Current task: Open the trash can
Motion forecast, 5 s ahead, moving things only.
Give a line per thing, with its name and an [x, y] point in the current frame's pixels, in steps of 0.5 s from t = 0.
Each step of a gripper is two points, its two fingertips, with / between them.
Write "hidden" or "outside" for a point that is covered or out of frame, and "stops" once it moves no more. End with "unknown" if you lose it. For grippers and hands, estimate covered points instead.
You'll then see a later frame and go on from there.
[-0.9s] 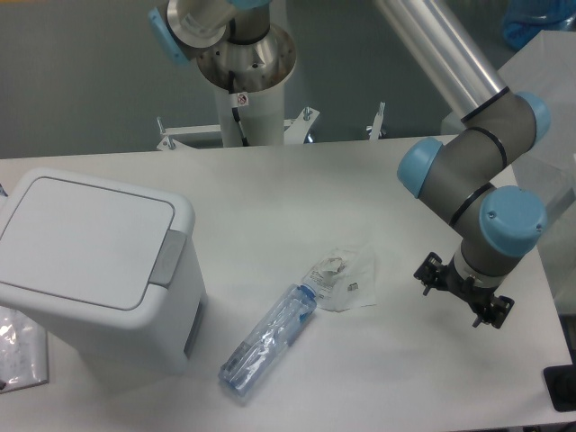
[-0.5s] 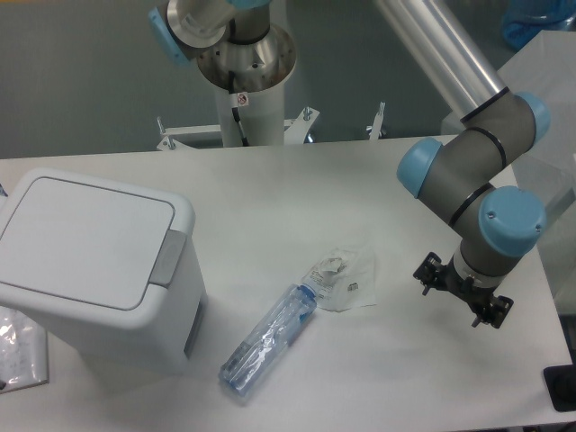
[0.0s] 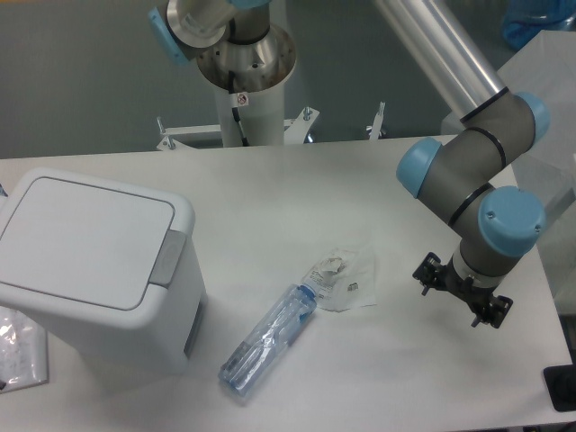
white trash can lid: [85, 241] [85, 241] [85, 241] [85, 241] [85, 241] [85, 241] [85, 241] [85, 241] [76, 235] [36, 207] [14, 191]
gripper: [475, 322]/[428, 293] [476, 322]/[429, 293] [457, 331]/[407, 306] [399, 343]/[343, 324] [339, 334]/[276, 317] [249, 310]/[180, 290] [225, 278]/[158, 256] [231, 282]/[164, 261] [237, 284]/[171, 263] [239, 288]/[174, 267] [298, 280]/[231, 263]

